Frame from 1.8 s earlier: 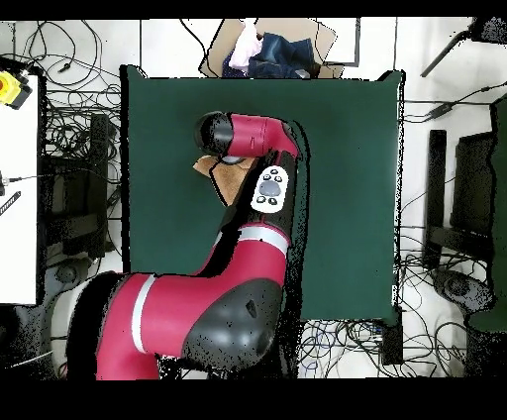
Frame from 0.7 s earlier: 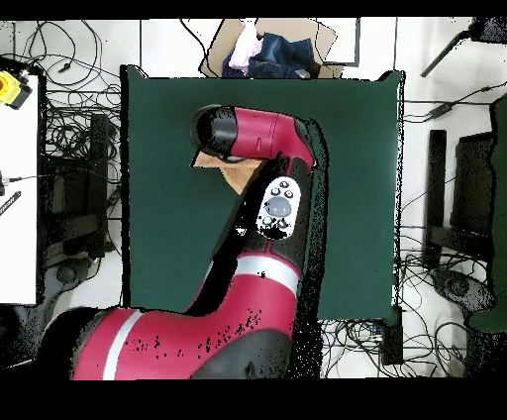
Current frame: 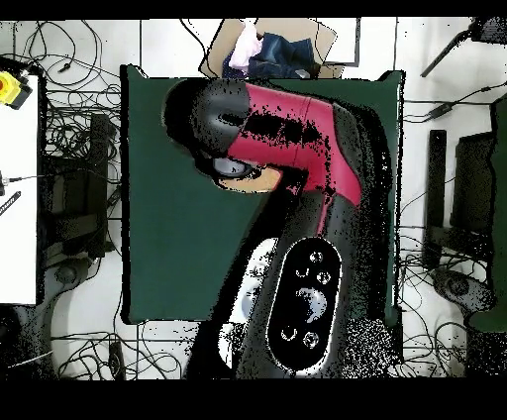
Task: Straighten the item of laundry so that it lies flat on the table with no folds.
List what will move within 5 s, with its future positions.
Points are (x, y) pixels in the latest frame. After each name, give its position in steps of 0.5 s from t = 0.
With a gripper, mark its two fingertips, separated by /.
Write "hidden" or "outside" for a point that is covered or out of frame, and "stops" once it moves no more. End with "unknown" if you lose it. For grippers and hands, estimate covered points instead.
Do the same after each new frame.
tan towel: (248, 159) (258, 162) (279, 162) (303, 174) (311, 193) (312, 205) stops
gripper: (250, 153)/(250, 153) (270, 161)/(271, 161) (300, 160)/(300, 160) (337, 168)/(338, 168) (345, 188)/(345, 188) (345, 199)/(369, 203) (343, 197)/(368, 199) (342, 186)/(366, 187) (338, 172)/(360, 172) (319, 140)/(337, 138) (299, 151)/(315, 150)

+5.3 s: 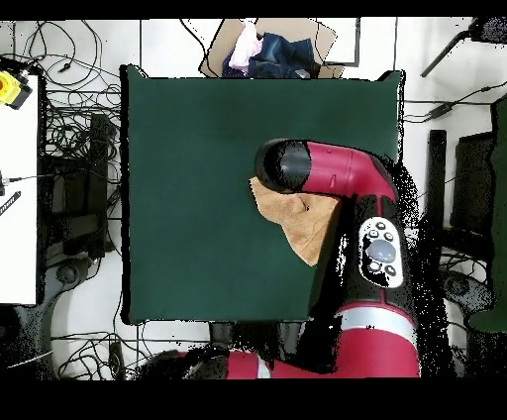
gripper: (288, 159)/(303, 156) (271, 157)/(286, 154) (261, 137)/(276, 135) (253, 128)/(268, 127) (256, 142)/(270, 141) (263, 156)/(277, 154) (268, 186)/(283, 185) (269, 176)/(284, 175) (271, 175)/(286, 173) (284, 187)/(298, 184) (296, 205)/(310, 202)

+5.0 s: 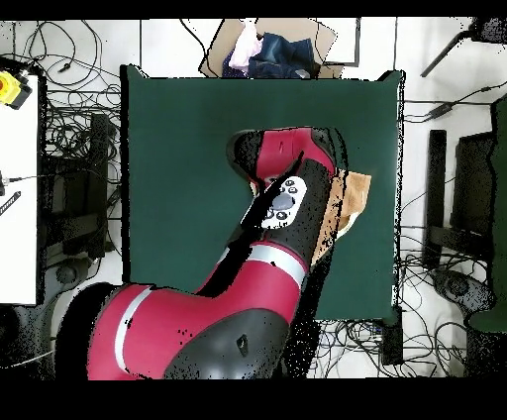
gripper: (295, 204)/(309, 202) (298, 209)/(312, 206) (312, 193)/(312, 193) (318, 188)/(318, 188) (315, 190)/(315, 190) (302, 184)/(302, 184) (281, 181)/(281, 181) (254, 180)/(254, 180) (244, 179)/(244, 179) (242, 178)/(242, 178) (237, 178)/(237, 178)

